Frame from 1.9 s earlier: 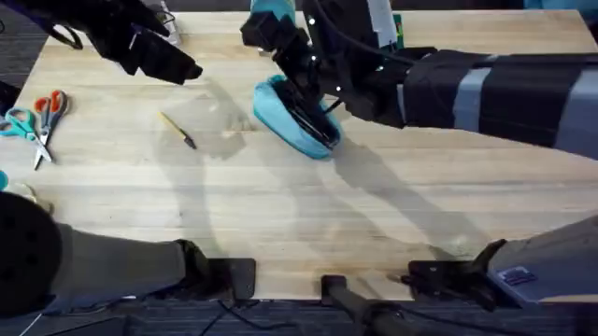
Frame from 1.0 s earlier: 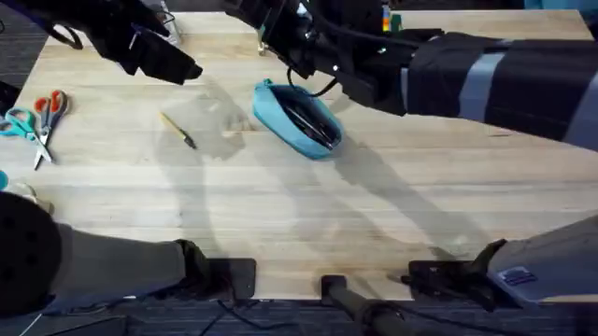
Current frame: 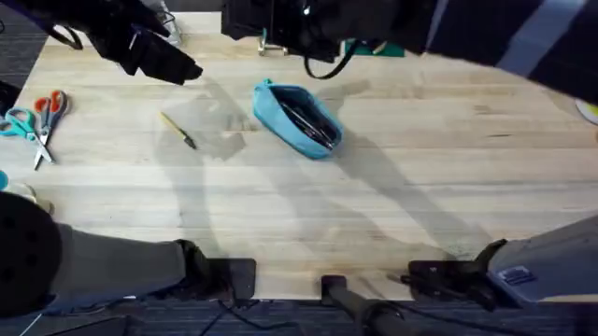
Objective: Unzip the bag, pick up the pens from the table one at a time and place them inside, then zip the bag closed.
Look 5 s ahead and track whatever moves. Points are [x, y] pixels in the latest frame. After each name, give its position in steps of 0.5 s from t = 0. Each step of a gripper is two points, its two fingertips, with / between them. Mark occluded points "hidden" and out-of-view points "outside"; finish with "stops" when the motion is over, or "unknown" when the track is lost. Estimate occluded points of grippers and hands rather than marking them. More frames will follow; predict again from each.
robot's left gripper: [171, 33]/[200, 66] [171, 34]/[200, 67] [173, 36]/[202, 68] [183, 35]/[206, 69] [170, 21]/[192, 62] stops
robot's right gripper: [239, 32]/[288, 47] [268, 35]/[319, 40] [280, 57]/[328, 50] [281, 60]/[328, 50] [281, 60]/[328, 47] [263, 15]/[317, 1] [245, 17]/[299, 4] [243, 28]/[295, 18] [242, 42]/[292, 34] [247, 60]/[293, 52] [250, 61]/[294, 54]

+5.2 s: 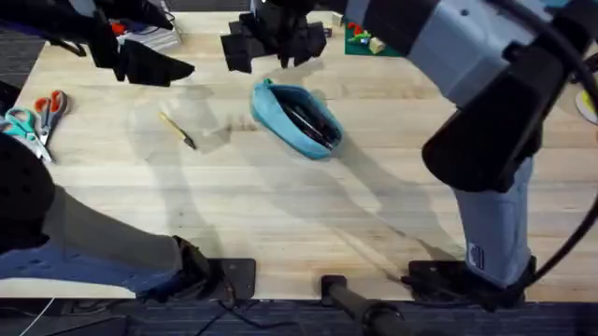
robot's right gripper: [251, 66]/[294, 60] [248, 68]/[290, 66] [249, 67]/[290, 67] [250, 80]/[289, 78] [259, 78]/[279, 77] [266, 77]/[266, 77] [262, 55]/[262, 55] [267, 51]/[267, 51] [272, 37]/[272, 37] [285, 37]/[285, 37] [312, 35]/[312, 35]

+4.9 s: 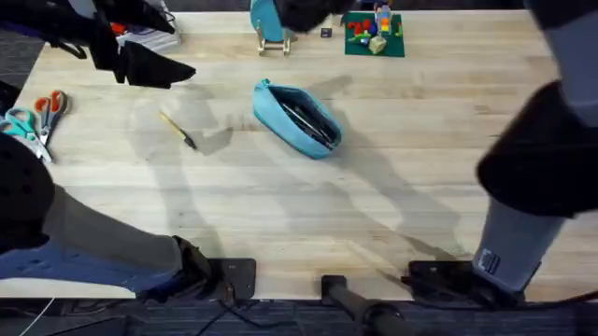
robot's right gripper: [301, 23]/[301, 23] [316, 39]/[316, 39] [310, 40]/[320, 37] [279, 41]/[335, 23] [251, 24]/[307, 12] [245, 35]/[296, 25] [249, 61]/[294, 51] [244, 73]/[287, 64] [242, 73]/[285, 64] [243, 74]/[285, 65] [249, 82]/[282, 75]

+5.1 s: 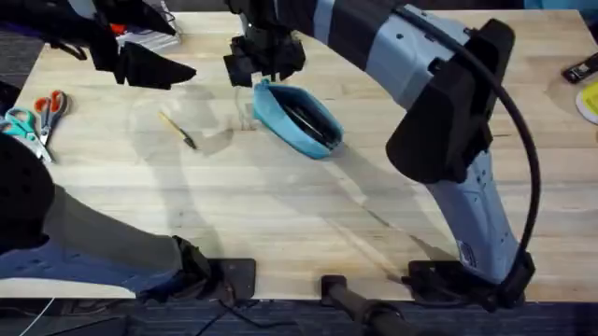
robot's left gripper: [175, 31]/[194, 66] [175, 31]/[194, 66] [175, 32]/[194, 66] [179, 38]/[196, 70] [179, 38]/[196, 70] [179, 39]/[196, 70] [177, 25]/[193, 56] [193, 29]/[208, 57] [224, 39]/[234, 66] [227, 38]/[236, 66] [238, 39]/[242, 77]
robot's right gripper: [252, 81]/[280, 75] [261, 80]/[266, 78] [263, 79]/[263, 79] [263, 66]/[263, 66] stops

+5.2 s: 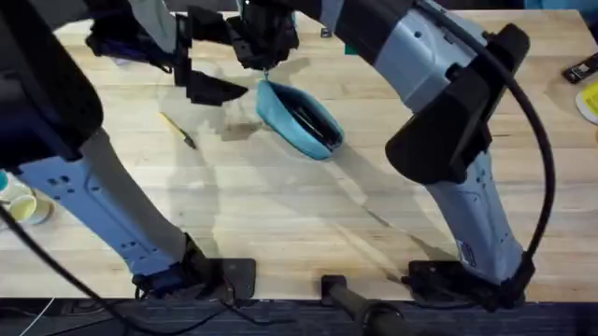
robot's left gripper: [244, 45]/[246, 84] [257, 59]/[255, 96] [266, 70]/[264, 103] [269, 70]/[266, 104] [269, 72]/[266, 102] [267, 86]/[267, 87] stops
robot's right gripper: [263, 64]/[263, 64] [263, 64]/[263, 64] [263, 64]/[263, 64] [263, 64]/[263, 64] [263, 64]/[263, 64] [263, 64]/[263, 64] [267, 69]/[267, 69] [279, 81]/[279, 81] [283, 83]/[283, 83] stops

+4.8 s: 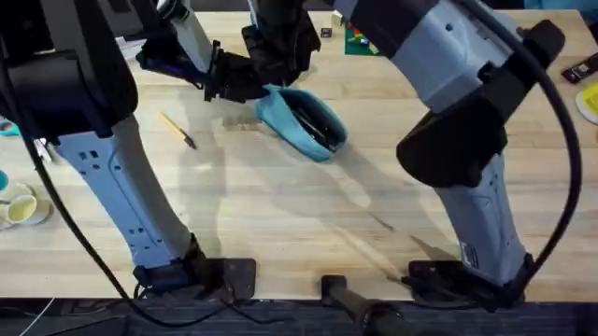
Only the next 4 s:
robot's right gripper: [285, 80]/[285, 80] [285, 82]/[285, 82] [293, 91]/[293, 90] [305, 98]/[305, 98] [310, 105]/[311, 104] [314, 106]/[315, 106] [330, 118]/[330, 118] [359, 150]/[359, 150] [369, 167]/[369, 167]

